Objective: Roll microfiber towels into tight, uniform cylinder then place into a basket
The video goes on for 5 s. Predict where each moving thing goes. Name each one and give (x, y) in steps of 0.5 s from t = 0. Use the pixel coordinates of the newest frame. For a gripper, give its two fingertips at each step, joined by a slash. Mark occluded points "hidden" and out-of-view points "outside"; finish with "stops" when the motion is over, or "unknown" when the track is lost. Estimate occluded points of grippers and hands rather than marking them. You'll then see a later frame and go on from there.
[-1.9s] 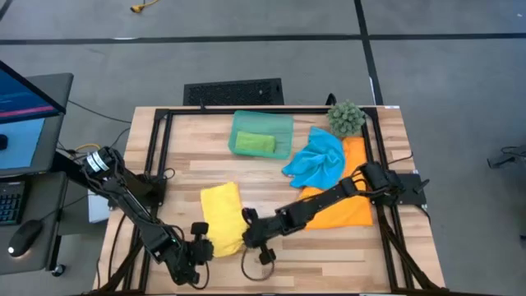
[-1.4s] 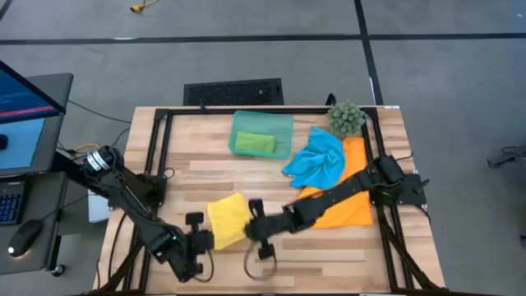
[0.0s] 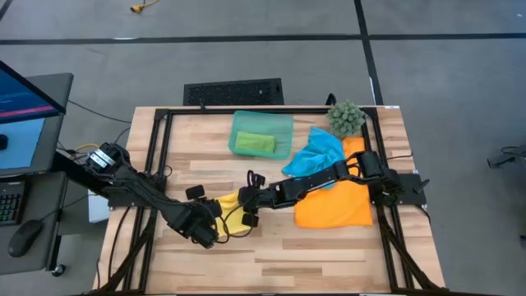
robot's left gripper: (211, 205)/(213, 212) (214, 212)/(215, 221) (224, 218)/(226, 227) stops
robot's right gripper: (239, 203)/(241, 195) (249, 202)/(250, 192) (239, 215)/(238, 208) (236, 213)/(236, 209) (237, 211)/(237, 210) (233, 211)/(233, 210) (233, 208)/(233, 208) (231, 199)/(231, 199) (232, 203)/(232, 203) stops

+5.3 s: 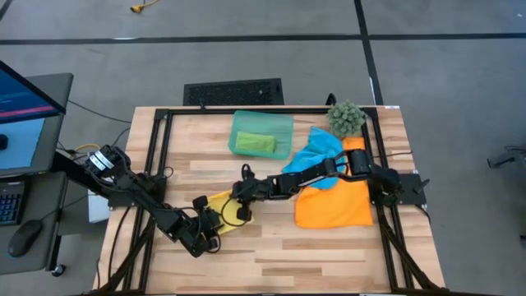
robot's left gripper: (222, 216)/(224, 225) (221, 217)/(223, 227) (222, 221)/(223, 230) (213, 237)/(214, 247) (205, 244)/(206, 254) (215, 233)/(215, 243) (214, 233)/(214, 245) (215, 230)/(215, 244) (219, 224)/(220, 238) (218, 223)/(220, 233) (218, 230)/(218, 231)
robot's right gripper: (230, 196)/(230, 196) (235, 186)/(235, 185) (238, 190)/(238, 189) (262, 197)/(262, 196) (292, 188)/(292, 187) (277, 200)/(277, 198) (258, 218)/(258, 209) (249, 232)/(246, 220) (250, 226)/(247, 216) (250, 226)/(248, 218) (250, 229)/(249, 226)

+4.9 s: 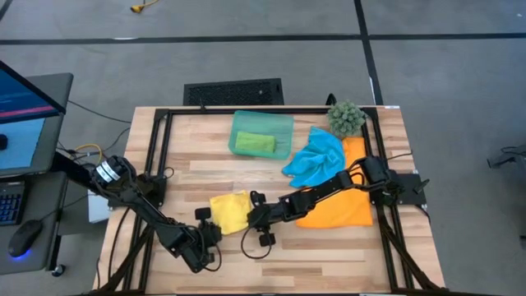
yellow microfiber towel: (232, 213) (234, 220) (235, 219) (237, 217) (240, 215) (239, 214) (238, 214) (238, 214) (237, 216) (238, 224) (238, 226)
robot's left gripper: (218, 228)/(219, 231) (216, 235)/(216, 235) (217, 234)/(217, 234) (216, 223)/(217, 224) (216, 214)/(217, 216) (214, 218)/(215, 225) (220, 227)/(219, 235) (222, 220)/(222, 231) (222, 230)/(222, 230) (222, 243)/(222, 243) (224, 246)/(224, 246)
robot's right gripper: (249, 227)/(249, 222) (248, 237)/(247, 235) (251, 236)/(251, 235) (249, 231)/(250, 231) (252, 231)/(252, 231) (251, 231)/(251, 231) (251, 232)/(251, 231) (250, 233)/(251, 227) (256, 233)/(255, 227) (262, 255)/(258, 249) (254, 244)/(250, 239)

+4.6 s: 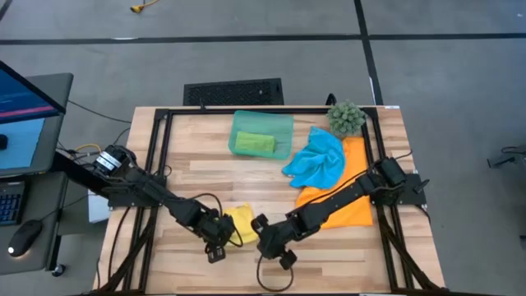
yellow microfiber towel: (238, 225) (238, 226) (238, 226) (238, 227) (239, 229) (239, 227) (239, 226) (243, 223) (247, 220) stops
robot's left gripper: (223, 245)/(223, 245) (224, 246)/(224, 246) (225, 245)/(225, 246) (225, 245)/(225, 245) (220, 239)/(221, 244) (217, 243)/(217, 250) (226, 247)/(224, 253) (228, 233)/(227, 240) (231, 223)/(231, 229) stops
robot's right gripper: (260, 251)/(257, 245) (258, 244)/(253, 238) (257, 243)/(250, 234) (253, 238)/(252, 235) (256, 243)/(256, 242) (255, 238)/(255, 237) (255, 237)/(255, 237) (255, 238)/(255, 238) (256, 239)/(256, 239) (258, 241)/(258, 233) (268, 234)/(267, 225)

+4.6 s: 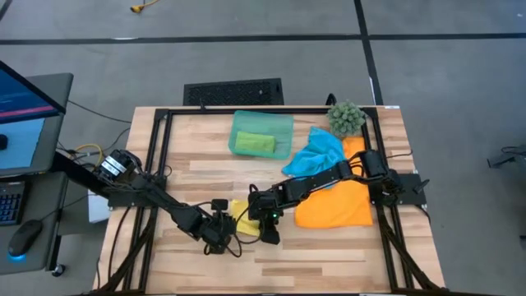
robot's right gripper: (259, 239)/(259, 232) (272, 235)/(270, 226) (274, 250)/(270, 242) (267, 249)/(263, 241) (264, 237)/(259, 226) (265, 242)/(260, 230) (264, 241)/(259, 231) (263, 239)/(259, 229) (263, 229)/(260, 220) (262, 222)/(262, 219) (262, 224)/(262, 223)

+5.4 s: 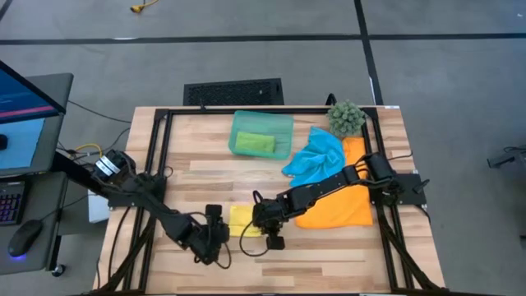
yellow microfiber towel: (247, 221) (247, 222) (248, 224) (248, 224) (248, 224) (248, 225) (249, 225) (251, 224) (253, 224) (251, 231) (251, 234)
robot's left gripper: (228, 226)/(228, 236) (233, 233)/(231, 242) (236, 222)/(234, 231) (234, 221)/(233, 229) (236, 227)/(234, 236) (237, 231)/(235, 240) (237, 236)/(234, 245) (238, 228)/(236, 237) (240, 225)/(240, 227) (235, 242)/(235, 242) (234, 245)/(234, 245)
robot's right gripper: (262, 233)/(262, 232) (260, 235)/(260, 234) (261, 238)/(261, 238) (261, 238)/(261, 238) (261, 238)/(261, 238) (262, 238)/(262, 238) (263, 238)/(262, 237) (264, 240)/(264, 239) (265, 242)/(265, 241) (268, 248)/(268, 248) (268, 249)/(268, 249)

